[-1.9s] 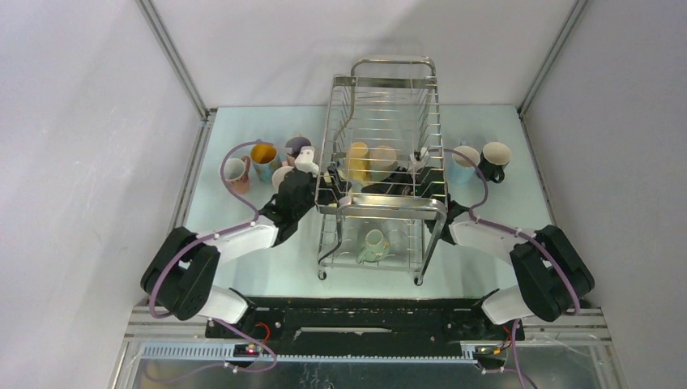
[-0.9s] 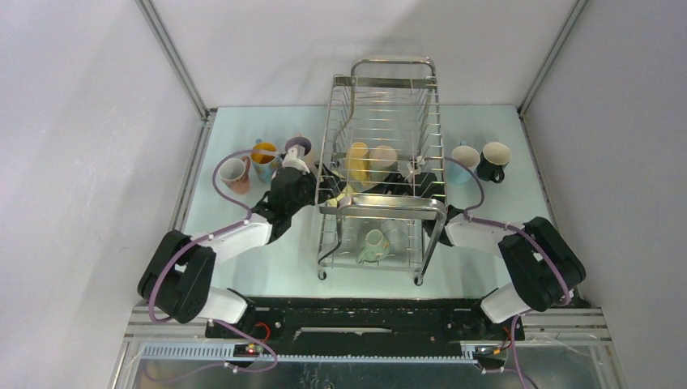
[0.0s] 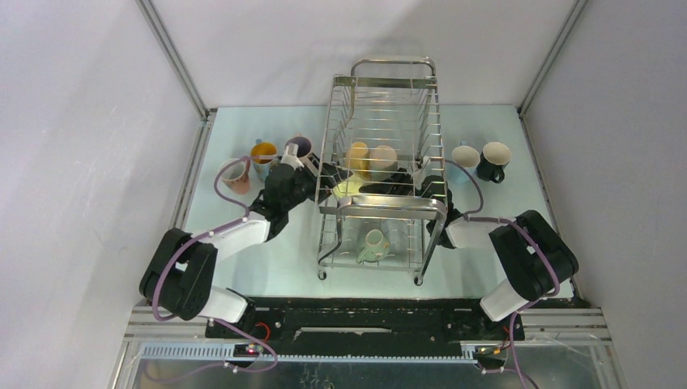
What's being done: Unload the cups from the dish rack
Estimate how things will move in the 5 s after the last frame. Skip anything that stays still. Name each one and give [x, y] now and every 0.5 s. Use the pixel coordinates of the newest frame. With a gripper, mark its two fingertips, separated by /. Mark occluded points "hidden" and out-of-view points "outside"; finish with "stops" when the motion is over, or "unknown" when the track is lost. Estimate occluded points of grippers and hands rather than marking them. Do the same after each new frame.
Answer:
pale yellow-green mug: [350, 190] [353, 188] [355, 188] [357, 188] [366, 188] [383, 187] [416, 195] [463, 207] [474, 212] [475, 201] [472, 200]
robot's left gripper: [340, 185]/[351, 172] [349, 186]/[355, 170] [356, 190]/[360, 172] [356, 192]/[360, 175] [350, 187]/[354, 170] [335, 183]/[342, 169] [325, 194]/[338, 184] [322, 204]/[339, 200] [324, 210]/[340, 207] stops
robot's right gripper: [361, 189]/[364, 196] [361, 184]/[363, 189] [361, 183]/[361, 183] [364, 185]/[364, 185] [371, 183]/[371, 183] [390, 186]/[390, 187] [418, 196]/[419, 197] [455, 198]/[456, 199] [466, 212]/[467, 212] [464, 192]/[465, 192] [460, 195]/[463, 196]

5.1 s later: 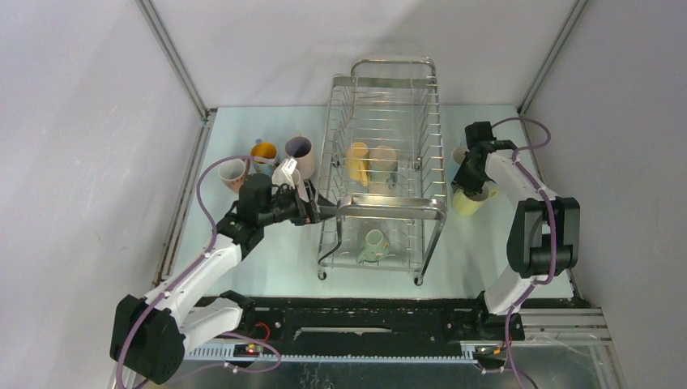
green mug: [374, 246] [374, 246] [374, 246] [374, 246] [374, 246] [373, 245] [370, 240] [367, 235] [365, 231] stops
robot's left gripper: [324, 212]/[341, 210] [326, 216]/[343, 213] [326, 206]/[344, 203] [335, 221]/[356, 223] [348, 229]/[371, 235] [357, 231]/[380, 242] [357, 227]/[381, 240] [356, 223]/[380, 235] [347, 222]/[371, 231] [350, 222]/[371, 228] [353, 223]/[372, 224]
robot's right gripper: [458, 192]/[464, 195] [450, 182]/[466, 190] [444, 164]/[465, 175] [417, 190]/[436, 199] [409, 206]/[422, 212] [405, 214]/[416, 218] [405, 215]/[416, 219] [406, 215]/[416, 220] [406, 217]/[416, 222] [401, 221]/[412, 226] [387, 221]/[402, 230]

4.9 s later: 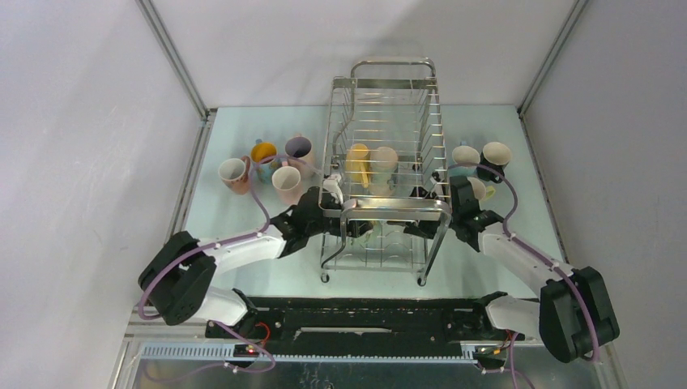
robot's left gripper: [352, 222]/[371, 225] [359, 220]/[375, 219] [364, 218]/[374, 216] [365, 215]/[371, 214] [366, 212]/[372, 211] stops
robot's right gripper: [389, 221]/[403, 230] [377, 216]/[388, 226] [376, 214]/[387, 225] [381, 214]/[395, 222] [386, 225]/[402, 225] [381, 229]/[396, 226] [381, 228]/[398, 224] [379, 229]/[395, 225] [379, 223]/[389, 220] [382, 220]/[390, 219] [385, 224]/[385, 224]

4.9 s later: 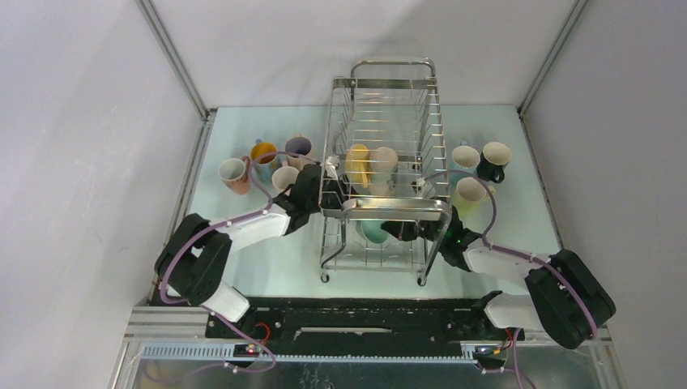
green mug: [374, 228] [381, 225] [398, 221] [419, 217] [459, 208] [499, 199] [515, 196] [512, 198] [508, 200] stops
robot's left gripper: [364, 210]/[371, 207] [359, 209]/[374, 203] [351, 205]/[371, 197] [344, 197]/[363, 188] [341, 200]/[359, 192] [336, 202]/[355, 197] [333, 211]/[352, 210] [332, 218]/[350, 220] [334, 221]/[352, 222] stops
robot's right gripper: [385, 224]/[385, 224] [392, 222]/[392, 222] [404, 221]/[404, 221] [426, 219]/[426, 219] [460, 215]/[460, 215] [507, 206]/[507, 206] [526, 218]/[526, 218] [523, 217]/[523, 217] [517, 215]/[517, 215] [517, 213]/[517, 213] [516, 209]/[521, 217]

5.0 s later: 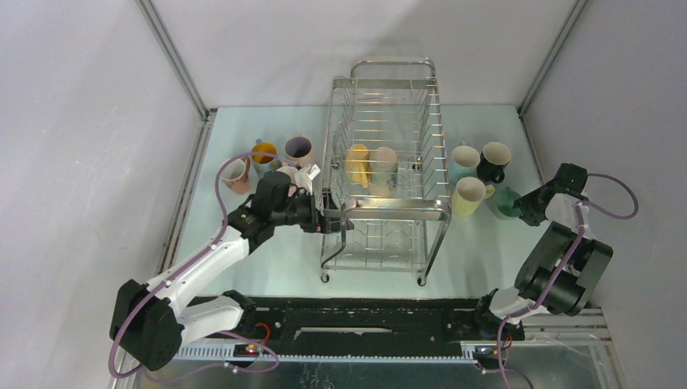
robot's left gripper: [334, 224]/[352, 225] [327, 217]/[345, 216] [322, 205]/[342, 200] [333, 184]/[352, 175] [339, 183]/[356, 172] [339, 179]/[355, 168] [338, 183]/[354, 172] [336, 186]/[354, 176] [336, 187]/[354, 178] [348, 186]/[365, 178] [357, 175]/[374, 168]
robot's right gripper: [516, 208]/[521, 217] [518, 199]/[530, 219] [484, 177]/[501, 195] [436, 164]/[444, 173] [407, 155]/[411, 160] [397, 153]/[401, 158] [387, 158]/[390, 161] [382, 164]/[385, 167] stops

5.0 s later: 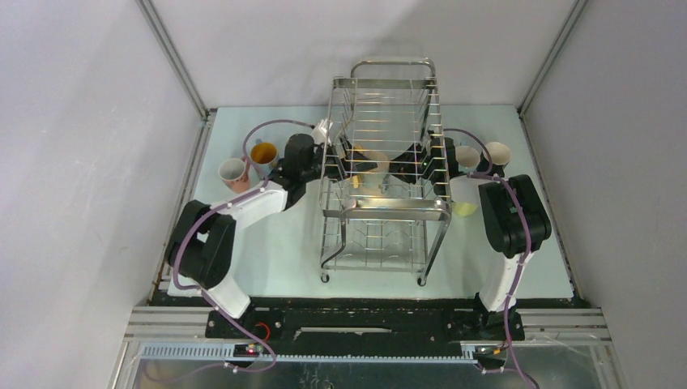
robot's left gripper: [360, 171]/[376, 165] [365, 173]/[381, 166] [371, 172]/[387, 165] [367, 174]/[385, 168] [363, 182]/[382, 176] [360, 181]/[381, 178] [360, 180]/[381, 180] [357, 180]/[379, 180] [352, 182]/[375, 181] [356, 181]/[378, 180] [364, 183]/[384, 181]
robot's right gripper: [383, 167]/[386, 170] [384, 175]/[386, 177] [385, 181]/[387, 183] [385, 181]/[387, 183] [387, 182]/[391, 185] [390, 178]/[393, 182] [389, 179]/[392, 182] [385, 179]/[388, 182] [381, 179]/[385, 182] [383, 178]/[386, 182] [390, 180]/[393, 183]

